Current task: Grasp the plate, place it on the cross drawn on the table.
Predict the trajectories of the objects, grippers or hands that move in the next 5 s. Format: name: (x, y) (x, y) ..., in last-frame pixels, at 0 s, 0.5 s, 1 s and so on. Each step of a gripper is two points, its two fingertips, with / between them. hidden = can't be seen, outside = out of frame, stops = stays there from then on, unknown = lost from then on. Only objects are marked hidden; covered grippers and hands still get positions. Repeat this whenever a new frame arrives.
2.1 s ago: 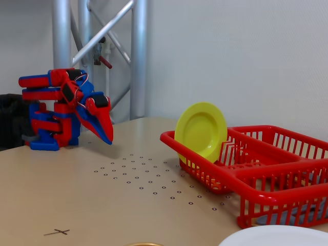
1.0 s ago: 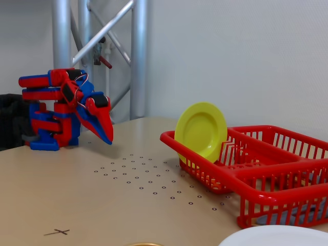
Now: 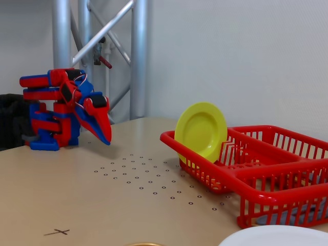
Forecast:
yellow-green plate: (201, 135) (201, 135) (201, 135) (201, 135) (201, 135) (201, 135) (201, 135) (199, 135) (197, 132) (194, 124) (192, 114)
red dish rack: (259, 171) (259, 171) (259, 171) (259, 171) (259, 171) (259, 171) (259, 171) (260, 169) (259, 164) (255, 165) (250, 162)
gripper: (111, 144)/(111, 144) (110, 146)/(115, 141) (133, 107)/(145, 97) (152, 111)/(165, 105) (174, 113)/(188, 108) (182, 127)/(196, 124) (189, 132)/(202, 129) (192, 132)/(194, 131) (190, 132)/(191, 132) (187, 118)/(187, 118) (189, 108)/(190, 108)

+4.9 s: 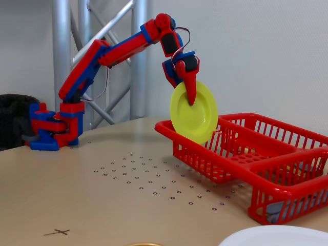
yellow-green plate: (194, 113) (183, 117) (196, 86) (181, 75) (134, 73) (101, 110) (67, 147) (60, 198) (60, 210) (59, 211) (69, 233)
red dish rack: (253, 162) (239, 165) stops
gripper: (189, 108)/(190, 108) (177, 113)/(177, 113) (191, 88)/(191, 88) (176, 80)/(177, 80) (133, 77)/(134, 77) (89, 114)/(89, 114) (75, 140)/(75, 140) (66, 187)/(66, 187) (57, 204)/(69, 196) (58, 203)/(74, 192) (55, 192)/(72, 182)

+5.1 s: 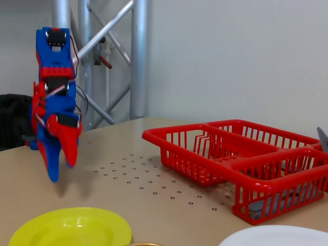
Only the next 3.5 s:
gripper: (56, 179)/(71, 169) (116, 137)/(116, 137) (140, 90)/(140, 90) (122, 113)/(122, 113) (114, 136)/(114, 136) (113, 144)/(113, 144) stops

